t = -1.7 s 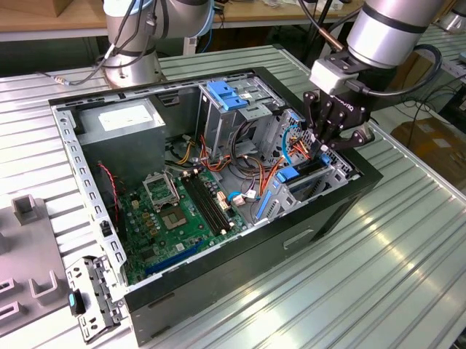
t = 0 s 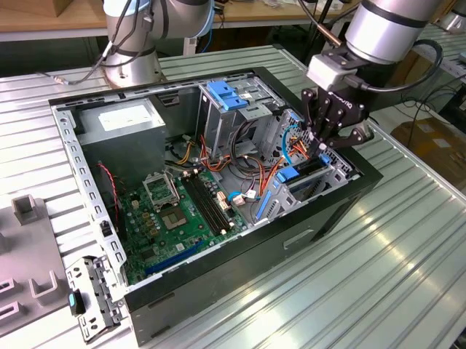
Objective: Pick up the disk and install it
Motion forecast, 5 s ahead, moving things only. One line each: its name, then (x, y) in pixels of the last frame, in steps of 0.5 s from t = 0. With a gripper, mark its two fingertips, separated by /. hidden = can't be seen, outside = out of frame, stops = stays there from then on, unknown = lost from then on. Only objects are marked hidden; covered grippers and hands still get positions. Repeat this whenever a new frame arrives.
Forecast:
gripper: (314, 152)/(314, 152) (317, 146)/(318, 146) (318, 143)/(318, 143) (317, 141)/(317, 142) (316, 135)/(317, 135) (311, 127)/(311, 127) (302, 118)/(303, 118) (301, 117)/(301, 117) (301, 117)/(303, 119) (301, 117)/(306, 122) (303, 120)/(309, 124)

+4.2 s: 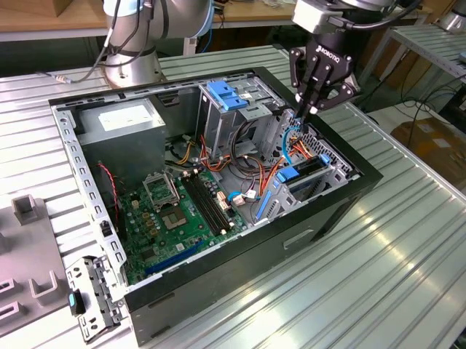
gripper: (300, 117)/(305, 120) (302, 118)/(308, 123) (304, 120)/(310, 124) (302, 118)/(308, 123) (301, 117)/(307, 121) (301, 118)/(307, 123) (301, 122)/(307, 126) (305, 126)/(305, 127) (305, 127)/(305, 127) (303, 127)/(310, 131) (305, 130)/(311, 133)

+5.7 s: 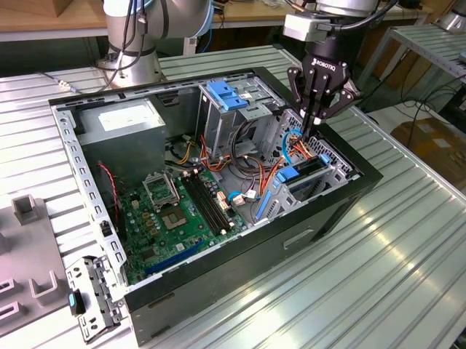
gripper: (307, 132)/(310, 134) (307, 133)/(310, 135) (304, 133)/(306, 135) (302, 135)/(305, 137) (304, 139)/(307, 141) (307, 146)/(310, 148) (306, 146)/(308, 148) (306, 146)/(308, 148) (305, 146)/(308, 148) (307, 148)/(310, 150) (308, 150)/(311, 153)

